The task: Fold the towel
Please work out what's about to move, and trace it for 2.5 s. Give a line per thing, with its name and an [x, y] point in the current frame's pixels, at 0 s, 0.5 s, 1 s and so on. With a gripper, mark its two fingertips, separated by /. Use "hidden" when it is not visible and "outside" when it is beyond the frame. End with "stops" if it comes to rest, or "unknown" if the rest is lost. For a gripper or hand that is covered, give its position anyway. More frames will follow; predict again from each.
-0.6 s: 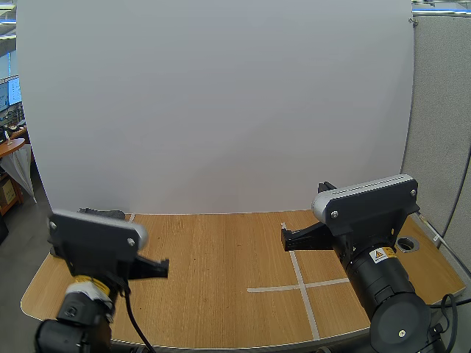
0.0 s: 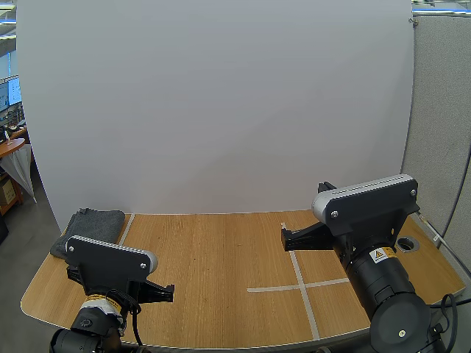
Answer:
right gripper: [283, 237]/[362, 225] [278, 257]/[359, 243] [273, 278]/[356, 260] [278, 282]/[366, 267] [283, 285]/[375, 275] [287, 288]/[383, 280]

